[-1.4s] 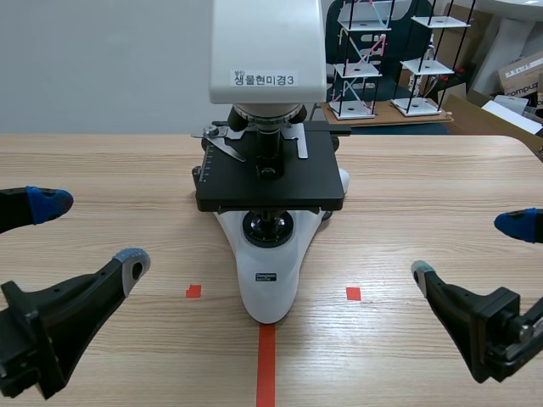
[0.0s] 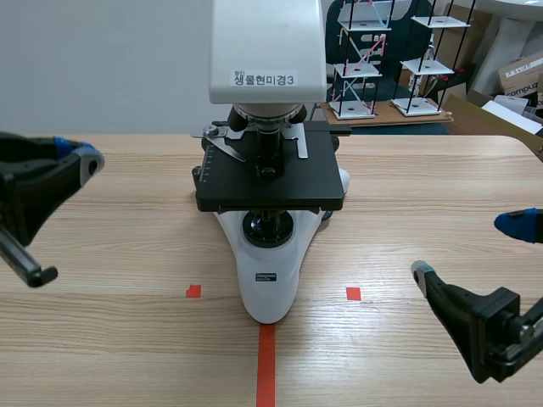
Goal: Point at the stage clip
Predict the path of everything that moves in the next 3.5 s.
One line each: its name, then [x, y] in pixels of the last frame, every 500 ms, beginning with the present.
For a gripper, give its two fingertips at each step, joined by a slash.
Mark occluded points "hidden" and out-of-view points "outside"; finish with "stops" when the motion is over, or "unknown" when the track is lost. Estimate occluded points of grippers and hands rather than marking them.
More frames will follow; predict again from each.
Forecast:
robot's left gripper: [83, 162]/[83, 162] [87, 134]/[87, 134] [138, 112]/[138, 112] [145, 119]/[145, 119] [154, 125]/[154, 125] stops

